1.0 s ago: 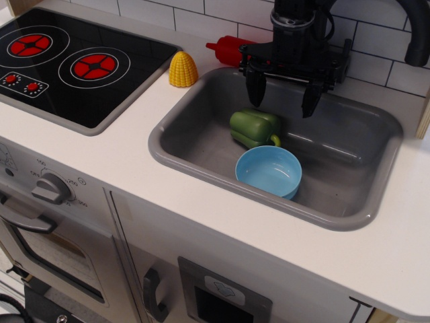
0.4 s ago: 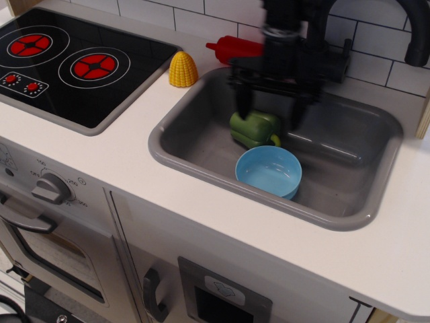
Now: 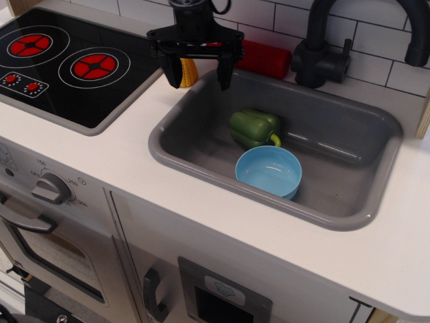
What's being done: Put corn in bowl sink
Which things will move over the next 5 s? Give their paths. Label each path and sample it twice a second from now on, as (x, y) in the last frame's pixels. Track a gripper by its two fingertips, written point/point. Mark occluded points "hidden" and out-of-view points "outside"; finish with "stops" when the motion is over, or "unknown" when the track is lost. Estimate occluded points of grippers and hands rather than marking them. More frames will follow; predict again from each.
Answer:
yellow toy corn: (183, 70) (183, 70) (183, 70) (183, 70) (186, 68) (189, 65) (183, 67) (200, 89) (232, 112) (246, 143) (261, 174)
black robot gripper: (176, 88)/(224, 90) (161, 70)/(207, 69) (160, 68)/(206, 65) (163, 74)/(209, 72) (169, 79)/(214, 78) (172, 77)/(205, 76) (167, 79)/(200, 77) (181, 100)/(216, 100) (213, 124)/(250, 127) (226, 148)/(269, 151) (239, 172)/(288, 176)

